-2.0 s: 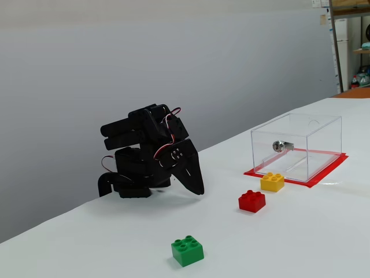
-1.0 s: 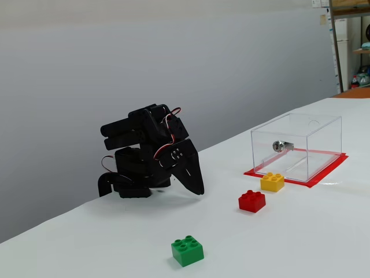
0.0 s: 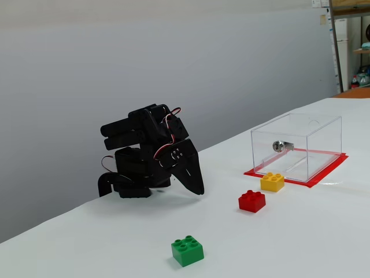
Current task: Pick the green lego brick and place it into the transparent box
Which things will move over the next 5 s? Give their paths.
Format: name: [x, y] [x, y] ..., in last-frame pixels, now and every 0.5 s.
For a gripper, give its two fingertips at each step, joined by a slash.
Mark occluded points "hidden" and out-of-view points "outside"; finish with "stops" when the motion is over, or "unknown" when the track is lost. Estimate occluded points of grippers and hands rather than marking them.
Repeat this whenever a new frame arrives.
gripper: [202, 195]/[202, 195] [202, 193]/[202, 193] [203, 175]/[203, 175] [201, 160]/[201, 160] [202, 171]/[202, 171] [185, 203]/[185, 203] [187, 215]/[159, 222] [194, 226]/[157, 237] [203, 238]/[168, 251] [199, 250]/[164, 264] [199, 251]/[170, 262]

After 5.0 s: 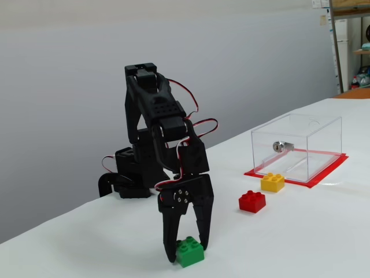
green lego brick: [188, 251] [196, 246] [198, 228] [204, 165] [223, 122] [265, 101] [288, 95] [296, 99] [303, 102] [304, 127] [312, 156]
gripper: [198, 251]/[170, 262] [198, 251]/[182, 257] [198, 238]/[182, 244] [211, 182]/[193, 186] [234, 143]/[218, 147] [276, 119]/[269, 123] [289, 116]/[292, 119] [290, 116]/[296, 119] [289, 110]/[296, 112] [284, 120]/[291, 123] [283, 120]/[296, 125]

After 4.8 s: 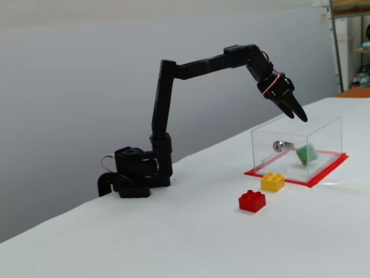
green lego brick: [307, 154] [317, 159] stops
gripper: [283, 121]/[296, 125] [283, 121]/[295, 125] [284, 117]/[284, 117] [287, 95]/[287, 95] [262, 90]/[262, 90] [224, 118]/[224, 118] [212, 152]/[212, 152] [217, 167]/[217, 167] [216, 191]/[216, 191] [202, 195]/[202, 195] [202, 195]/[202, 195]

